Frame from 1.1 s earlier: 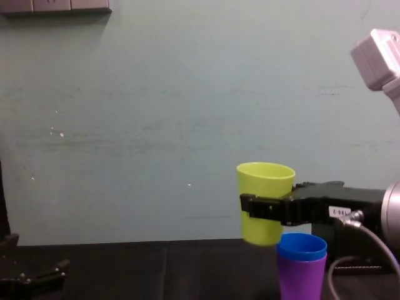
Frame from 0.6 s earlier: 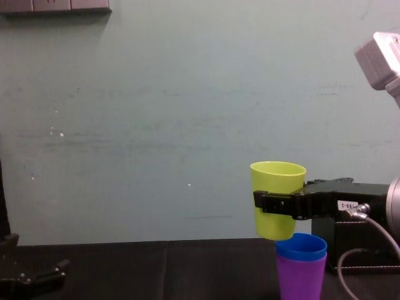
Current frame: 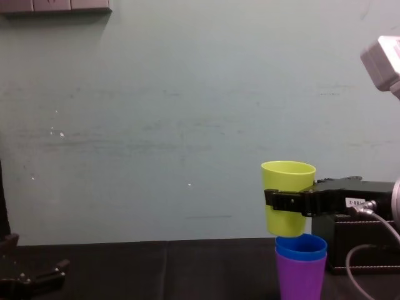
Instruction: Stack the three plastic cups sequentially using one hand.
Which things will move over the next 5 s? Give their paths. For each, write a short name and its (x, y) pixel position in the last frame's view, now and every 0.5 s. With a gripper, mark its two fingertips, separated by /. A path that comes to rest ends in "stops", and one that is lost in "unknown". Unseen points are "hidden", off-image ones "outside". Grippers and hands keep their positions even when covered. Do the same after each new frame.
yellow-green plastic cup: (288, 198) (296, 202) (300, 208) (301, 213) (303, 220) (302, 225) (301, 230) (301, 243) (301, 257) (301, 262) (301, 262)
right gripper: (267, 197)/(288, 187) (276, 201)/(296, 191) (280, 206)/(301, 196) (281, 212)/(301, 202) (283, 219)/(303, 209) (282, 225)/(302, 214) (281, 229)/(301, 219) (280, 227)/(307, 215) (279, 225)/(312, 211) (291, 223)/(326, 209) (312, 221)/(345, 208)

